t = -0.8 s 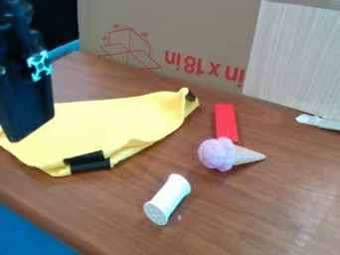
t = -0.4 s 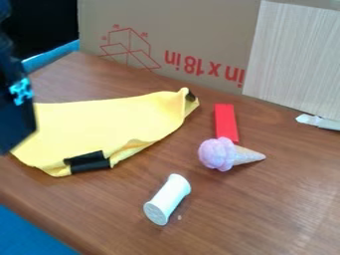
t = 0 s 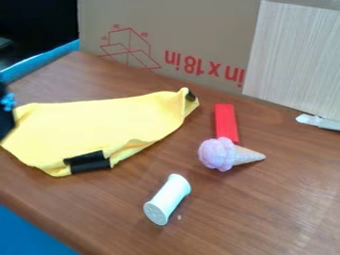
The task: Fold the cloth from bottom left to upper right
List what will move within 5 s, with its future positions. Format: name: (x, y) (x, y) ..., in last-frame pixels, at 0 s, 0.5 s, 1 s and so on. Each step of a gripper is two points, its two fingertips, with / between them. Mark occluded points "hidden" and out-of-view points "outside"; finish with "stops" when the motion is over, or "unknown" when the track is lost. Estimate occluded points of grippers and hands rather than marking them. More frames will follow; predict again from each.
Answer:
yellow cloth with black tape: (93, 129) (93, 129) (93, 129) (93, 129) (93, 129) (93, 129) (93, 129) (93, 128) (95, 128) (106, 125) (121, 120)
black robot gripper: outside outside outside outside outside outside (0, 131)/(3, 124) outside (2, 113)/(9, 112) (63, 84)/(71, 82) (116, 72)/(125, 70)

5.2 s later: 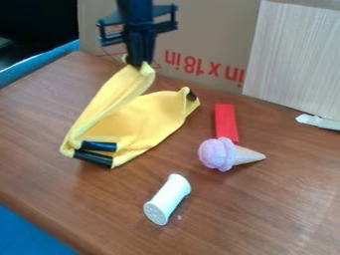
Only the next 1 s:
yellow cloth with black tape: (127, 118) (141, 116) (148, 120)
black robot gripper: (137, 69)/(146, 67) (172, 75)/(182, 73) (195, 78)/(211, 75)

